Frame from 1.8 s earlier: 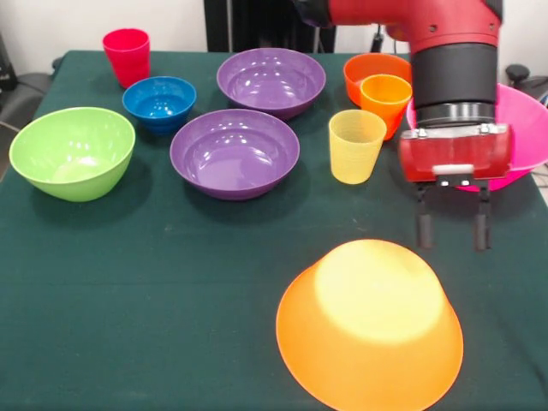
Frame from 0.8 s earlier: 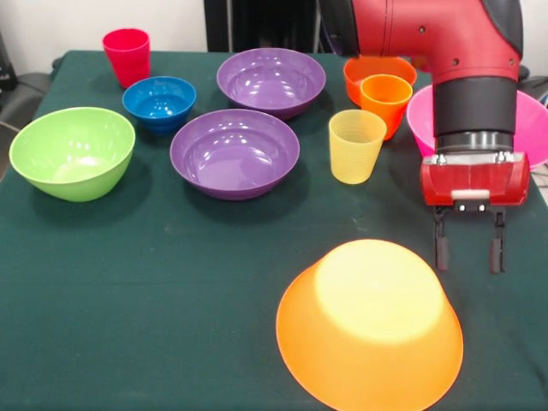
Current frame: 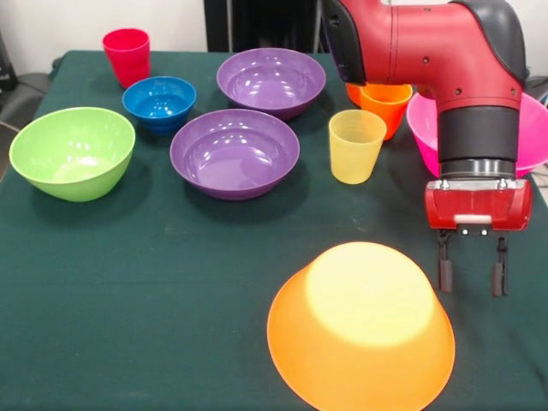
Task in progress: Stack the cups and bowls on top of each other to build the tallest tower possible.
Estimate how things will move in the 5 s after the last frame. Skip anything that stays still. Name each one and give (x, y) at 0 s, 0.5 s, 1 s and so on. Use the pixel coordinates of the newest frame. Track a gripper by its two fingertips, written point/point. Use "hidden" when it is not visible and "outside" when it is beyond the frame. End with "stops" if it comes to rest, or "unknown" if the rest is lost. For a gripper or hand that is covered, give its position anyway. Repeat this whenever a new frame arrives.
large orange bowl: (360, 331) (360, 331) (360, 331) (360, 331) (354, 328) (350, 326) (350, 326) (350, 326) (350, 326) (350, 326) (343, 325)
gripper: (498, 294)/(457, 290) (509, 293)/(467, 289) (520, 309)/(473, 306) (500, 332)/(452, 329) (477, 333)/(431, 330) (470, 328)/(424, 326) (455, 320)/(407, 319) (452, 316)/(403, 315) (488, 301)/(440, 301) (497, 296)/(451, 296) (478, 303)/(437, 302)

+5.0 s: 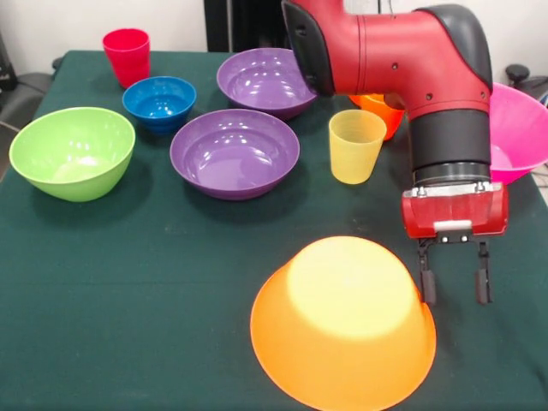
large orange bowl: (343, 325) (318, 325) (304, 326) stops
gripper: (481, 302)/(439, 301) (456, 306)/(418, 305) (439, 303)/(400, 302) (462, 262)/(419, 261) (480, 214)/(441, 210) (456, 188)/(429, 179) (437, 176)/(415, 168) (434, 176)/(411, 170) (455, 154)/(431, 150) (484, 131)/(457, 130) (454, 152)/(433, 148)

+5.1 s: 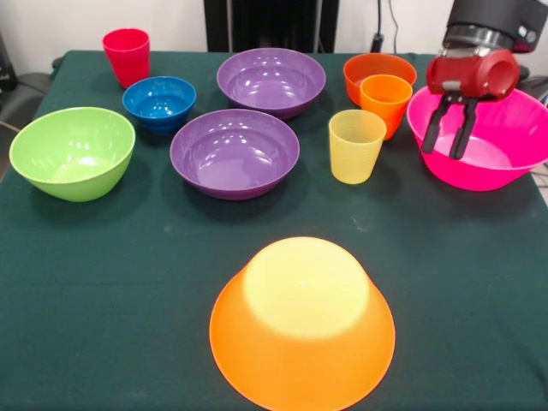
gripper: (451, 157)/(430, 152) (437, 167)/(421, 161) (427, 158)/(419, 150) (434, 144)/(437, 136) (456, 145)/(451, 135) (465, 153)/(456, 142) (467, 160)/(456, 149) (459, 167)/(449, 155) (450, 176)/(443, 163) (464, 182)/(463, 167) (493, 168)/(495, 160)

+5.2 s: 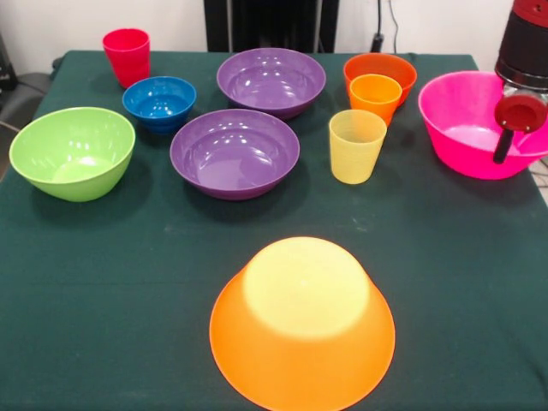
large pink bowl: (491, 124) (497, 118) (505, 120) (506, 127) (502, 135) (493, 140) (481, 146) (476, 149) stops
gripper: (497, 158)/(497, 158) (500, 143)/(500, 143) (519, 148)/(519, 148) (528, 159)/(528, 159) (509, 171)/(509, 171) (491, 177)/(491, 177) (474, 185)/(474, 185) (476, 189)/(476, 188) (482, 199)/(473, 188) (474, 206)/(461, 189) (481, 204)/(471, 190)

